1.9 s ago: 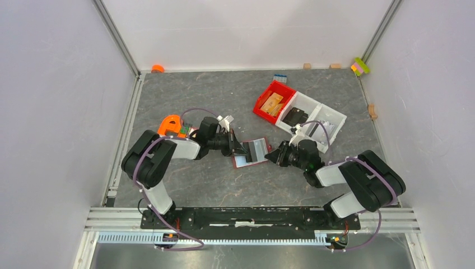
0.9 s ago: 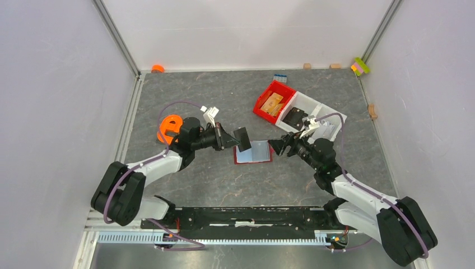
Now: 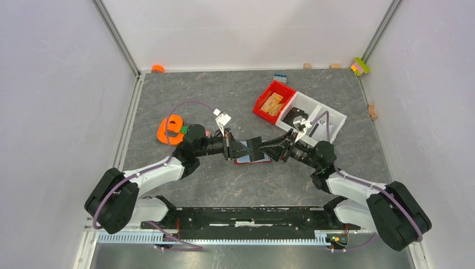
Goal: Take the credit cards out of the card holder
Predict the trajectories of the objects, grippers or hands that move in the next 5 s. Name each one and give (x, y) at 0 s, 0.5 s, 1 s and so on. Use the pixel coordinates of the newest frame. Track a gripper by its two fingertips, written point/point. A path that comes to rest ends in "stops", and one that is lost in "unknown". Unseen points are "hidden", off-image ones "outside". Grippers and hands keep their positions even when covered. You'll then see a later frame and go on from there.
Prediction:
black credit card: (255, 149) (254, 145) (262, 139) (288, 123) (295, 117) (295, 117) stops
robot's left gripper: (253, 151)/(253, 151) (251, 147)/(251, 147) (240, 142)/(247, 146) (219, 139)/(235, 140) (225, 145)/(241, 145) (226, 146)/(242, 146) (226, 146)/(242, 146) (231, 148)/(246, 148) (238, 152)/(251, 152) (234, 152)/(248, 153) (238, 152)/(255, 157)
robot's right gripper: (259, 148)/(262, 143) (258, 148)/(258, 147) (262, 144)/(262, 144) (293, 127)/(293, 127) (298, 118)/(298, 118) (294, 112)/(294, 112) (294, 100)/(304, 107) (272, 137)/(283, 138) (271, 146)/(279, 146) (270, 148)/(270, 148) (266, 149)/(266, 149)

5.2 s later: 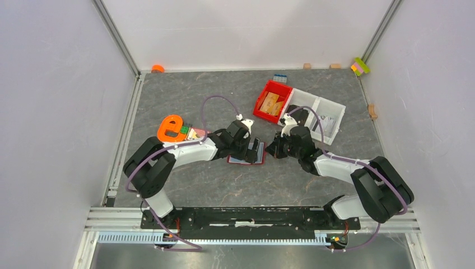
robot's left gripper: (239, 153)/(256, 159) (245, 152)/(257, 156) (244, 153)/(248, 154) (230, 149)/(237, 149) (231, 149)/(245, 151) (233, 153)/(242, 154) (236, 153)/(238, 154) (232, 152)/(238, 153) (235, 149)/(249, 155) (242, 157)/(255, 163) (247, 160)/(251, 162)

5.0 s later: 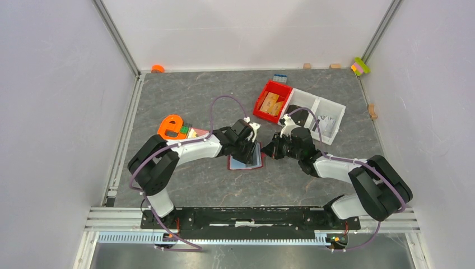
robot's left gripper: (247, 160)/(251, 162) (241, 157)/(241, 157) (243, 156)/(255, 160) (244, 158)/(257, 163) (245, 159)/(257, 163) (241, 155)/(246, 157) (240, 154)/(246, 155) (236, 151)/(252, 155) (236, 151)/(241, 152) (238, 151)/(241, 152) (248, 154)/(250, 154)

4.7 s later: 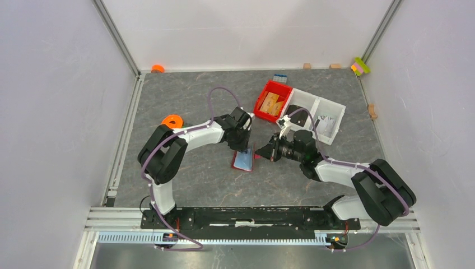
robot's right gripper: (255, 151)/(255, 151) (258, 152)/(258, 152) (262, 151)/(270, 150) (254, 155)/(266, 151) (253, 162)/(263, 158) (252, 163)/(261, 158) (252, 163)/(259, 159) stops

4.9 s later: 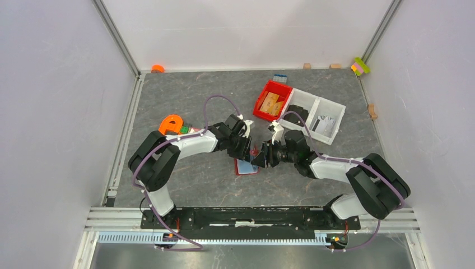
red card holder: (246, 162) (246, 162) (246, 163) (246, 163) (246, 163) (246, 163) (248, 162) (250, 159) (251, 158) (252, 157) (254, 154)
robot's left gripper: (245, 159)/(249, 161) (245, 159)/(249, 161) (245, 159)/(249, 160) (245, 159)/(249, 160) (245, 159)/(249, 160) (245, 159)/(249, 160) (245, 159)/(249, 160) (245, 159)/(249, 160) (244, 158)/(249, 160) (243, 158)/(248, 159) (235, 152)/(240, 153)
robot's right gripper: (252, 162)/(257, 159) (253, 161)/(256, 159) (253, 161)/(257, 159) (253, 161)/(257, 158) (253, 159)/(257, 158) (254, 159)/(256, 158) (255, 159)/(257, 158) (260, 155)/(262, 155) (261, 157)/(267, 156) (260, 159)/(264, 159) (264, 156)/(265, 156)

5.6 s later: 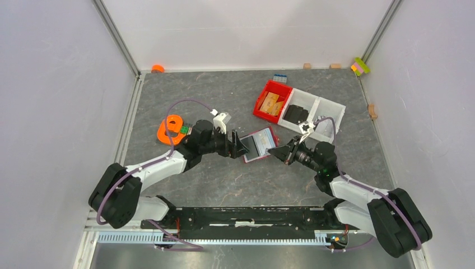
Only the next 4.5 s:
red card holder: (259, 145) (256, 142) (258, 142) (259, 143) (260, 143) (263, 143) (269, 145) (271, 145) (273, 147) (274, 147)
dark grey credit card: (250, 147) (246, 143) (249, 145) (250, 146) (252, 146) (256, 146) (261, 147) (263, 147) stops
robot's left gripper: (237, 147)/(249, 150) (243, 143)/(249, 146) (244, 144)/(249, 147) (246, 145)/(246, 145) (250, 142)/(250, 142) (252, 145)/(252, 145) (257, 145)/(257, 145) (259, 145)/(259, 145) (261, 149)/(261, 149) (261, 149)/(261, 149)
robot's right gripper: (269, 150)/(269, 150) (268, 148)/(268, 147) (269, 148)/(270, 148) (271, 148)/(271, 147) (273, 146)/(273, 146) (283, 141)/(291, 140) (276, 143)/(277, 142) (272, 146)/(273, 144) stops

